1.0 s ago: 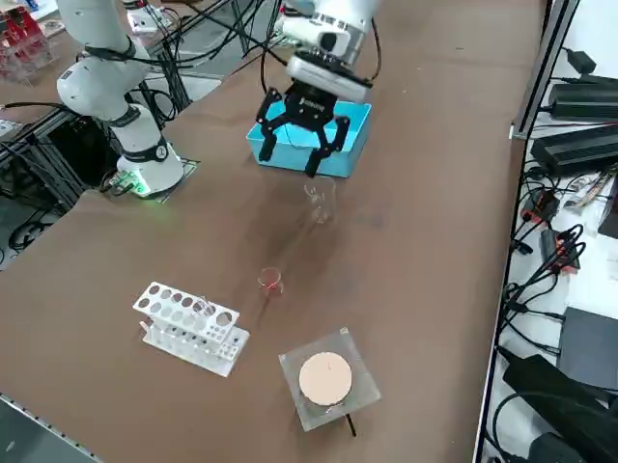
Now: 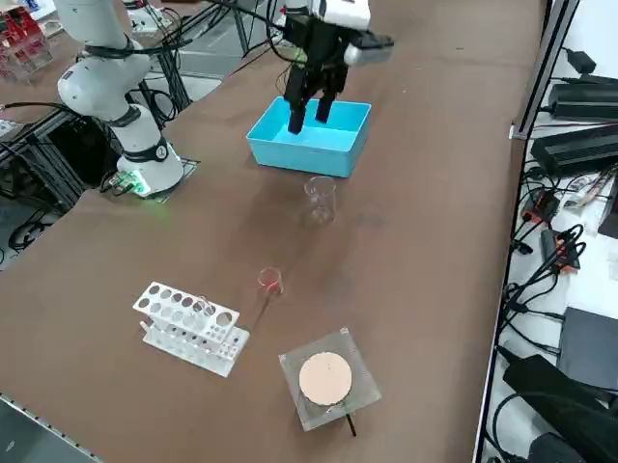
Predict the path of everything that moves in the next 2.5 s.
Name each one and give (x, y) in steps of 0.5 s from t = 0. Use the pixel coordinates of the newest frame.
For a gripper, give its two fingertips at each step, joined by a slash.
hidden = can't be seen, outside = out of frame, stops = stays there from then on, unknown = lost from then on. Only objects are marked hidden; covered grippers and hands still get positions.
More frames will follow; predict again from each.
gripper: (294, 131)/(320, 122) (294, 89)/(320, 71) (279, 48)/(305, 29) (271, 49)/(291, 30) (260, 47)/(279, 28) (268, 42)/(287, 22)

